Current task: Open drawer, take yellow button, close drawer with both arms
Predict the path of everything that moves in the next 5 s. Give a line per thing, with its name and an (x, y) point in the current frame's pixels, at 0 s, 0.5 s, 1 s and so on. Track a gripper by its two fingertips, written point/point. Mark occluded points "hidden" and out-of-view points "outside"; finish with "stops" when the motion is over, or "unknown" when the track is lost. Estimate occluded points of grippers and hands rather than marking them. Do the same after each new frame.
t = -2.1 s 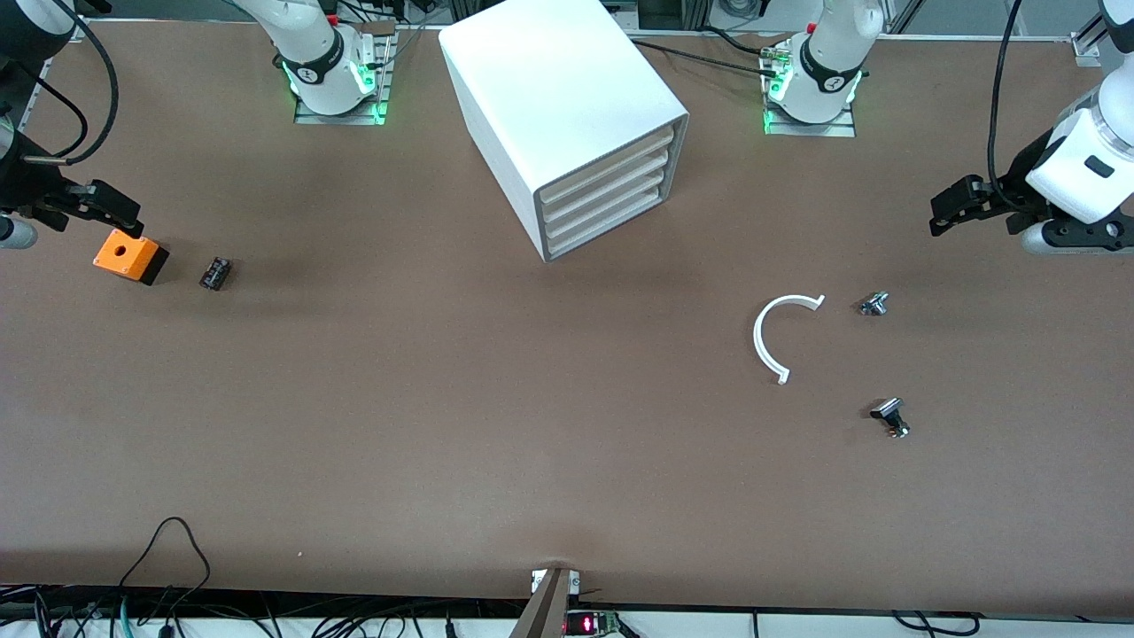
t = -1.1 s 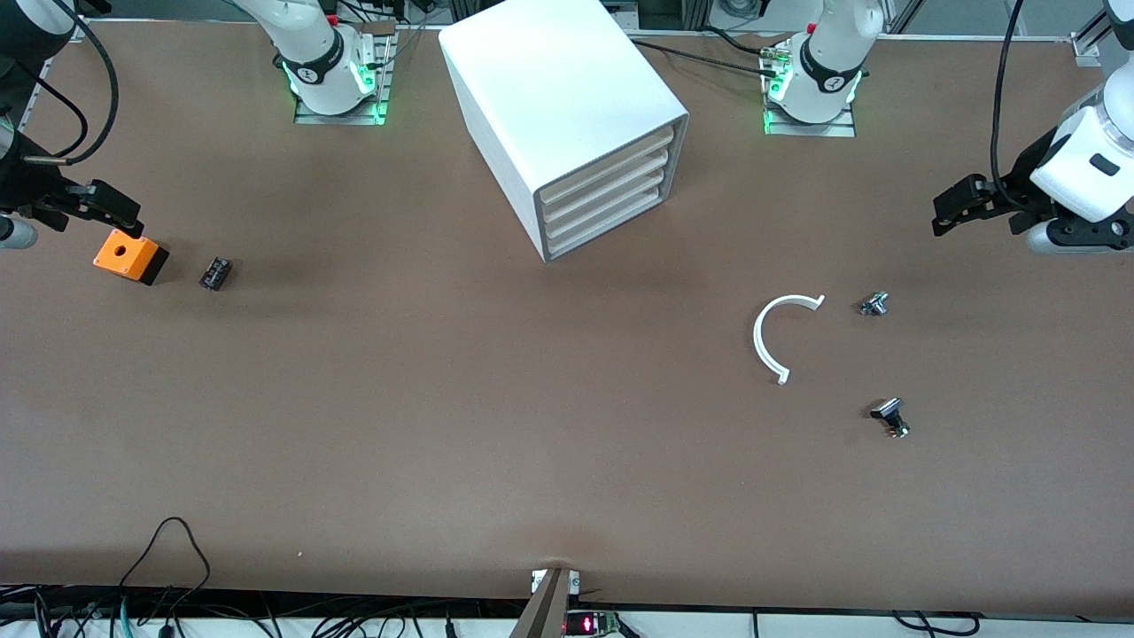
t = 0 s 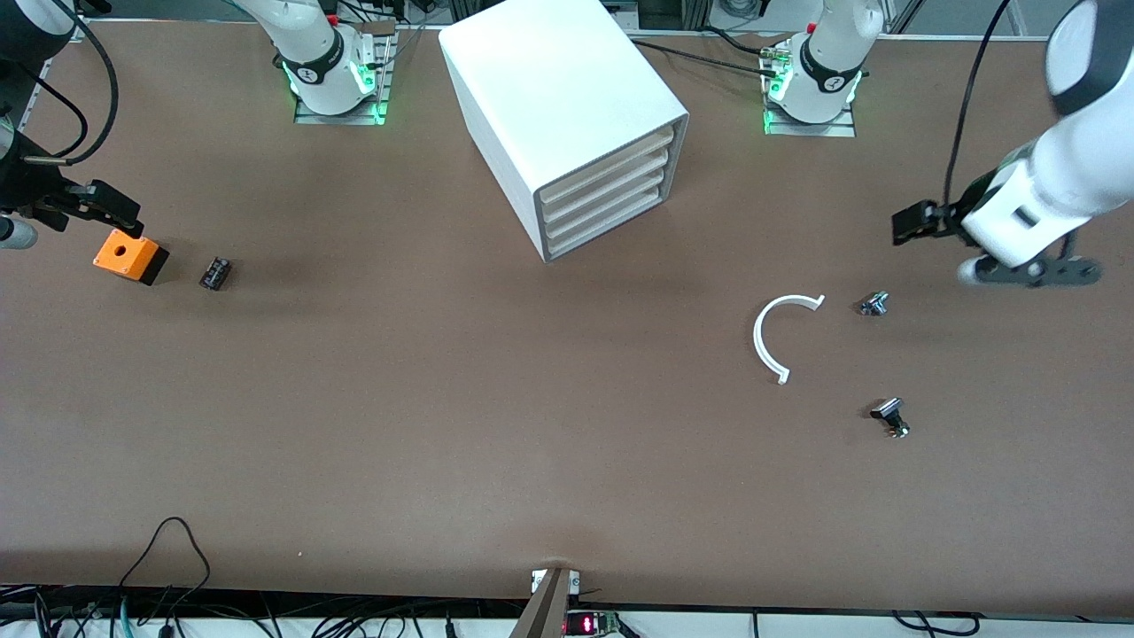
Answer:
white drawer: (579, 117) (579, 117) (579, 117) (579, 117) (579, 117) (579, 117) (634, 194) (640, 204) (644, 211) stops
yellow button with black body: hidden hidden hidden hidden hidden hidden (647, 204) (651, 213) (656, 222) (661, 230) (661, 230)
robot's left gripper: (897, 238)/(964, 240) (816, 245)/(866, 253) (693, 216)/(729, 225) (634, 165)/(665, 182) (622, 145)/(649, 163) (626, 150)/(636, 157) (688, 223)/(696, 228) (706, 249)/(716, 255) (713, 265)/(744, 281) (815, 284)/(861, 308) (934, 244)/(1001, 260)
robot's right gripper: (67, 226)/(136, 233) (67, 226)/(136, 233) (67, 226)/(136, 233) (69, 226)/(139, 233) (131, 246)/(199, 245) (257, 288)/(318, 274) (390, 307)/(443, 269) (476, 324)/(507, 269) (579, 281)/(588, 226) (617, 255)/(614, 204) (637, 252)/(631, 203)

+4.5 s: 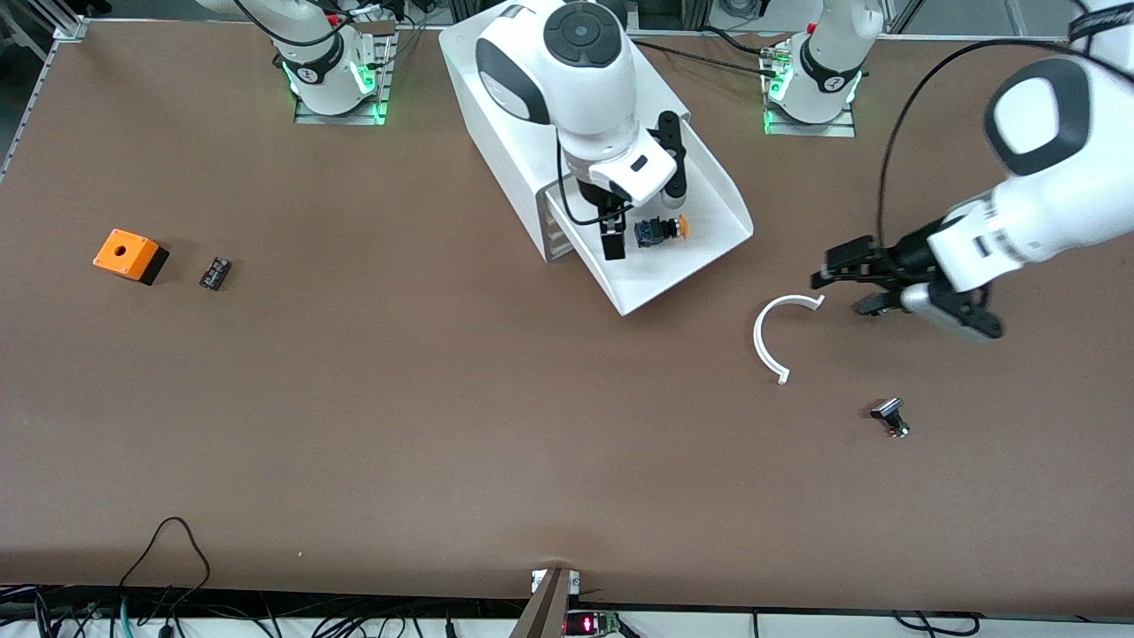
white drawer: (649, 218) (649, 218) (649, 218) (649, 218) (649, 218) (649, 218) (649, 218) (648, 218) (641, 208) (634, 199) (621, 179)
yellow button with black body: (661, 230) (661, 230) (661, 230) (661, 230) (664, 229) (644, 238) (605, 255) (564, 272) (465, 303) (366, 334) (286, 349)
robot's left gripper: (812, 284)/(857, 308) (933, 243)/(1000, 260) (939, 250)/(1010, 254) (943, 250)/(1014, 253) (944, 250)/(1015, 253) (941, 250)/(1011, 254) (904, 256)/(973, 260) (811, 300)/(873, 296) (736, 331)/(788, 319) (687, 321)/(733, 303) (634, 270)/(679, 251)
robot's right gripper: (616, 256)/(613, 204) (637, 252)/(631, 203) (647, 261)/(640, 213) (651, 251)/(645, 219) (653, 246)/(650, 226) (643, 245)/(641, 224) (619, 260)/(619, 238) (546, 288)/(550, 264) (436, 340)/(447, 317) (313, 382)/(333, 366) (270, 337)/(291, 334)

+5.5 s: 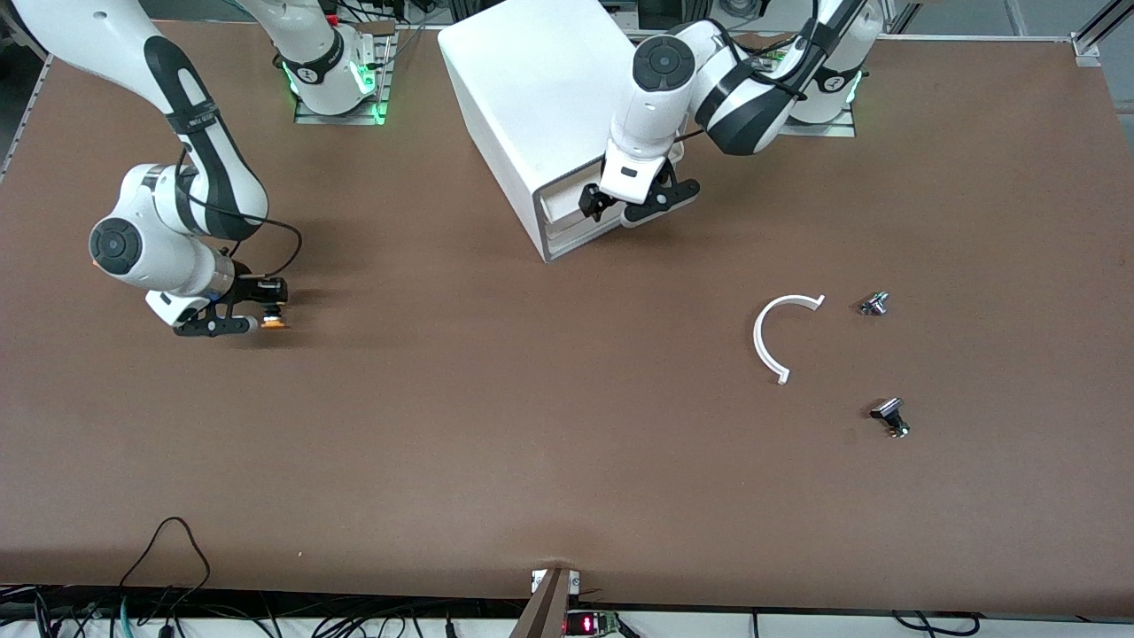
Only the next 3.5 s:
robot's left gripper: (595, 216)/(639, 197) (595, 211)/(638, 192) (592, 203)/(635, 184) (654, 262)/(699, 244) (788, 282)/(845, 268) (892, 230)/(957, 217) (901, 218)/(969, 214) (902, 216)/(971, 214)
robot's right gripper: (261, 297)/(280, 296) (249, 294)/(274, 292) (206, 300)/(256, 296) (147, 284)/(205, 283) (116, 254)/(182, 258) (35, 246)/(110, 257) (59, 239)/(130, 248) (65, 236)/(134, 242)

